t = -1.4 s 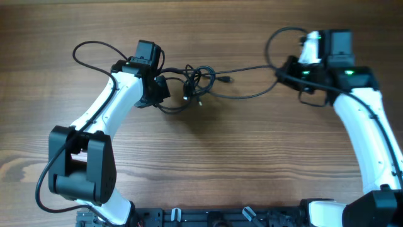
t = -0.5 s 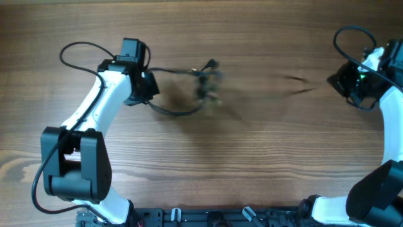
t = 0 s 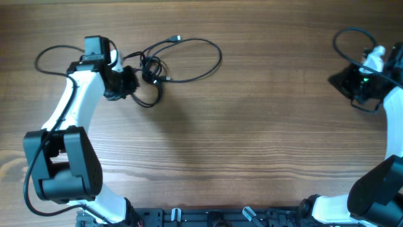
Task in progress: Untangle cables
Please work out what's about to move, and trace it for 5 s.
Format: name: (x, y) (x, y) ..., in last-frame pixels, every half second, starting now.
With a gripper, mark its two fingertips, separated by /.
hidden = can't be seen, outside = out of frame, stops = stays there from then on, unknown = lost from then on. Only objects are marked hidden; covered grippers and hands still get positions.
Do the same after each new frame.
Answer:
thin black cable: (151, 71) (158, 71) (165, 72) (169, 75) (164, 88) (160, 90) (166, 95) (196, 119) (199, 108) (205, 94) (203, 95)
long black cable: (178, 64) (182, 65) (185, 66) (186, 70) (179, 83) (175, 83) (178, 86) (196, 101) (205, 91) (210, 74) (211, 77)
black USB cable: (151, 76) (158, 74) (166, 73) (171, 73) (168, 82) (166, 84) (169, 88) (189, 108) (196, 98) (205, 78) (207, 79)
robot's left gripper: (137, 88)/(137, 88) (184, 71)/(184, 71) (184, 47)/(184, 47) (171, 41)/(171, 41) (163, 43)/(163, 43) (157, 52)/(157, 52) (157, 53)/(157, 53) (140, 80)/(140, 56) (162, 89)/(185, 81) (189, 95)/(208, 99) (204, 102)/(209, 103)
robot's right gripper: (328, 78)/(330, 80) (270, 69)/(281, 72) (244, 68)/(254, 67) (222, 72)/(231, 70) (186, 87)/(193, 80) (191, 82)/(197, 74) (173, 91)/(180, 83) (207, 103)/(207, 103) (204, 85)/(204, 85) (211, 74)/(212, 74) (211, 74)/(212, 74)

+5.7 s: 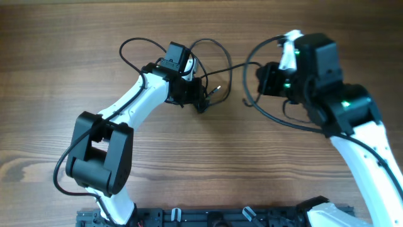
thin black cable: (201, 91) (178, 58) (165, 74) (156, 71) (194, 69) (200, 69) (197, 67) (197, 66) (198, 67) (194, 69) (186, 72)
long black cable: (222, 83) (225, 61) (227, 77) (189, 79) (217, 73) (218, 74) (216, 71) (223, 69) (246, 68) (247, 74) (223, 77)
black USB cable: (209, 76) (176, 42) (179, 61) (159, 63) (200, 62) (205, 64) (202, 61) (204, 60) (227, 67) (229, 72) (212, 78)
robot's left gripper: (199, 98)/(200, 98) (174, 66)/(175, 66) (153, 74)/(154, 74) (150, 72)/(151, 71) (187, 64)/(188, 64) (192, 65)/(192, 65) (190, 62)/(190, 62) (189, 62)/(190, 62) (189, 62)/(190, 62) (185, 63)/(186, 63) (175, 71)/(176, 70)
robot's right gripper: (261, 70)/(262, 70) (284, 72)/(284, 72) (302, 76)/(303, 76) (323, 72)/(334, 79) (242, 63)/(252, 56) (226, 62)/(235, 63) (220, 63)/(227, 70) (233, 68)/(233, 68) (326, 75)/(326, 75) (330, 84)/(331, 84) (276, 83)/(291, 87)

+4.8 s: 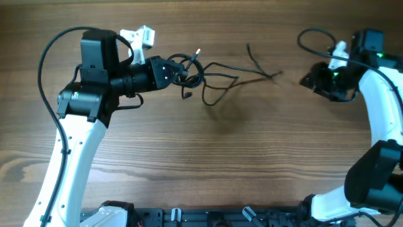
thin black cable: (188, 71) (183, 74) (179, 74) (178, 76) (176, 79) (175, 86) (177, 94) (177, 95) (176, 97) (161, 120) (152, 131)
long black cable: (227, 78) (218, 74) (216, 74) (216, 77) (217, 81) (217, 88) (218, 93) (215, 98) (212, 109) (203, 125) (198, 130)
black USB cable: (215, 76) (208, 81) (207, 81) (208, 83) (208, 87) (209, 94) (210, 100) (208, 104) (203, 115) (191, 133) (184, 137)
robot's left gripper: (180, 68)/(181, 68) (175, 71)/(176, 71) (171, 71)/(172, 70) (166, 75)/(166, 73) (170, 80)/(170, 78) (169, 95)/(168, 93) (169, 97)/(168, 95) (169, 96)/(168, 94) (169, 97)/(167, 92) (163, 98)/(160, 90) (143, 96)/(145, 88)
robot's right gripper: (300, 82)/(313, 89) (237, 79)/(251, 74) (230, 74)/(245, 71) (220, 81)/(235, 76) (193, 82)/(207, 78) (184, 87)/(197, 76) (185, 95)/(192, 80) (181, 106)/(186, 91) (183, 98)/(185, 95) (194, 118)/(194, 118) (203, 100)/(215, 89)

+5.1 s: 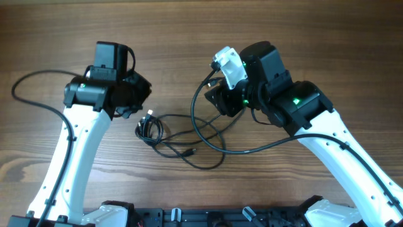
thin black cable: (152, 131) (153, 132) (154, 132) (165, 116) (181, 96) (187, 88) (189, 86) (183, 95) (170, 74) (168, 62) (175, 55)
long black cable: (198, 130) (200, 130) (200, 130) (209, 120) (222, 104) (232, 97) (240, 93) (244, 92) (239, 92) (232, 91) (235, 90)
black USB cable: (183, 137) (185, 137) (185, 137) (196, 126) (210, 106) (220, 98) (227, 94) (224, 96) (215, 98) (209, 102) (208, 103)
robot's left gripper: (142, 97)/(147, 90) (156, 132)/(163, 130) (153, 132)/(159, 129) (164, 120)/(165, 120) (188, 86)/(188, 86) (192, 80)/(192, 80) (154, 63)/(154, 63) (138, 77)/(139, 77) (120, 32)/(120, 32) outside outside
robot's right gripper: (206, 95)/(220, 85) (205, 95)/(221, 84) (205, 95)/(221, 84) (203, 94)/(220, 82) (195, 94)/(206, 86) (197, 95)/(202, 93) (237, 85)/(237, 85) (233, 76)/(233, 76) (225, 78)/(242, 73) (217, 70)/(233, 60) (181, 65)/(193, 41)

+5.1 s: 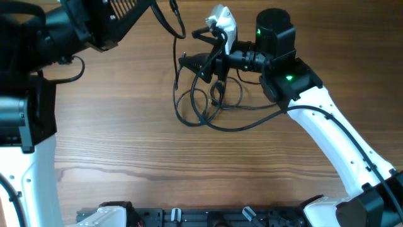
thin black cable: (177, 54) (177, 54) (181, 55) (188, 53) (189, 56) (183, 68) (183, 68) (182, 74) (188, 84) (193, 90) (194, 89)
long black cable: (236, 90) (239, 90) (242, 94) (244, 99) (246, 102) stops
black USB cable: (208, 103) (208, 103) (214, 111) (219, 119) (224, 123) (227, 126) stops
robot's left gripper: outside outside outside (138, 11)/(138, 11) (137, 16)/(137, 16) (134, 20)/(135, 20) (136, 35)/(136, 35) (144, 75)/(144, 75) (163, 85)/(163, 85) (168, 71)/(168, 71) (170, 75)/(172, 64)
robot's right gripper: (181, 60)/(193, 35) (168, 79)/(178, 63) (190, 87)/(190, 87) (197, 105)/(197, 105) (232, 69)/(232, 69) (215, 113)/(215, 112) (213, 103)/(213, 103) (199, 80)/(199, 79) (189, 84)/(189, 84) (169, 85)/(173, 82) (171, 84)/(172, 84)

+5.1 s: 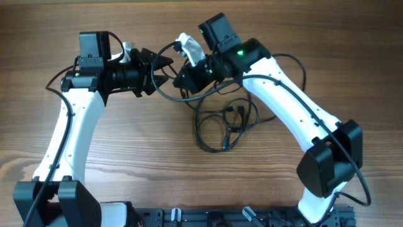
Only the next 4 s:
thin black cable: (194, 88) (255, 68) (352, 46) (392, 46) (391, 56) (393, 61) (393, 66) stops
robot's left gripper: (168, 77)/(172, 62) (161, 80)/(170, 60) (160, 81)/(170, 61) (160, 82)/(170, 62) (160, 82)/(170, 62) (160, 82)/(170, 62) (168, 91)/(186, 81) (177, 115)/(194, 112) (195, 126)/(209, 127)
robot's right gripper: (175, 84)/(175, 83) (243, 41)/(243, 41) outside outside (400, 31)/outside (390, 58)/outside (335, 17)/(368, 28) (309, 28)/(342, 36) (309, 30)/(342, 38)

